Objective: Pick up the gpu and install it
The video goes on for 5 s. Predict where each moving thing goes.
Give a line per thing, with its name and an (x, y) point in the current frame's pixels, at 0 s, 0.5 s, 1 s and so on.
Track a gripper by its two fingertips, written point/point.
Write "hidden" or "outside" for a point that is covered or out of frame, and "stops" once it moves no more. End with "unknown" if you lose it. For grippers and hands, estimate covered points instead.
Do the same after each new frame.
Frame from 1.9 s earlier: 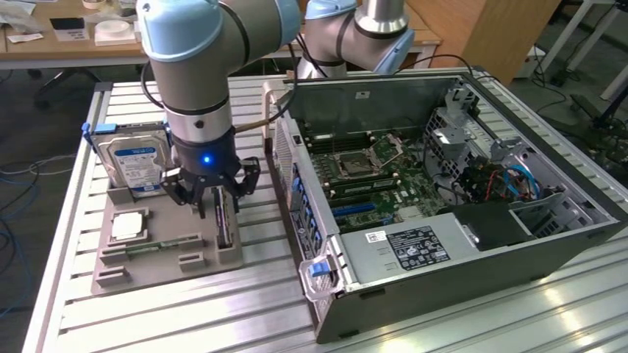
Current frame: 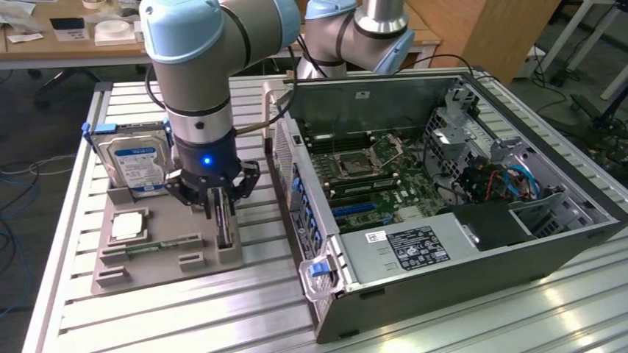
gripper: (232, 213)/(208, 216) (230, 212)/(210, 215) (228, 213)/(212, 215) (228, 213)/(213, 215) (227, 213)/(215, 215) (227, 213)/(215, 215) (227, 213)/(215, 215) (227, 212)/(215, 214) (226, 209)/(215, 210) (226, 205)/(214, 206) (225, 201)/(213, 203)

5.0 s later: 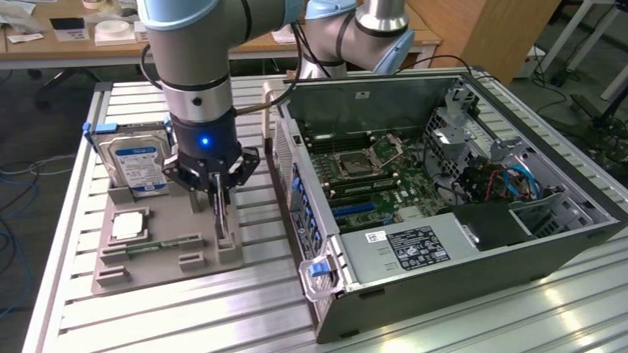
graphics card: (221, 204) (220, 200) (219, 197) (219, 195) (218, 191) (217, 188) (216, 185) (215, 181) (215, 176) (214, 172) (213, 167)
gripper: (225, 201)/(213, 203) (225, 198)/(213, 199) (224, 194)/(212, 196) (224, 191)/(212, 193) (224, 188)/(211, 189) (223, 184)/(210, 186) (223, 182)/(210, 183) (222, 178)/(209, 179) (222, 174)/(209, 176) (221, 169)/(208, 171) (220, 164)/(207, 166)

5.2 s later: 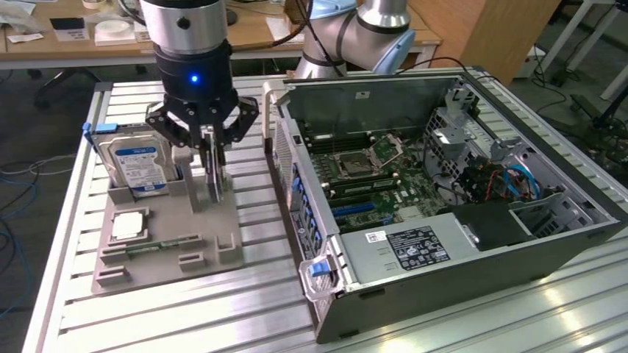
graphics card: (213, 166) (212, 155) (211, 145) (209, 136) (208, 127) (206, 117) (205, 108) (204, 106) (211, 104) (223, 102) (269, 100)
gripper: (220, 161)/(206, 162) (219, 152)/(205, 154) (218, 143)/(203, 144) (216, 134)/(202, 135) (215, 126)/(200, 127) (214, 116)/(199, 117) (213, 105)/(197, 106) (213, 104)/(197, 104) (217, 103)/(201, 104) (232, 102)/(217, 103) (271, 99)/(257, 100)

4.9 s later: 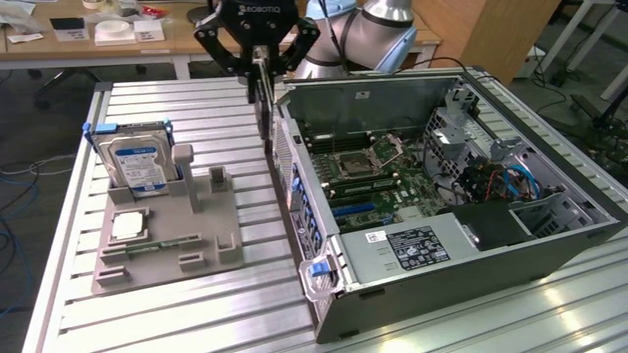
graphics card: (264, 100) (287, 98) (302, 97) (315, 96) (328, 95) (341, 94) (355, 93) (368, 92) (380, 92) (391, 91) (401, 91)
gripper: (259, 100)/(244, 101) (290, 97)/(275, 98) (302, 97)/(288, 97) (315, 96)/(301, 96) (327, 95)/(314, 95) (340, 94)/(327, 94) (352, 93)/(339, 93) (364, 92)/(351, 92) (375, 91)/(363, 92) (387, 90)/(375, 91) (398, 89)/(387, 90)

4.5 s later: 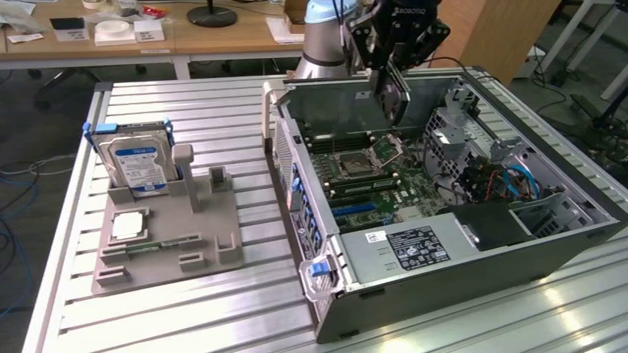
graphics card: (391, 91) (401, 91) (410, 90) (414, 90) (416, 89) stops
gripper: (387, 90)/(375, 91) (398, 89)/(387, 90) (406, 89)/(394, 89) (412, 88)/(401, 89) stops

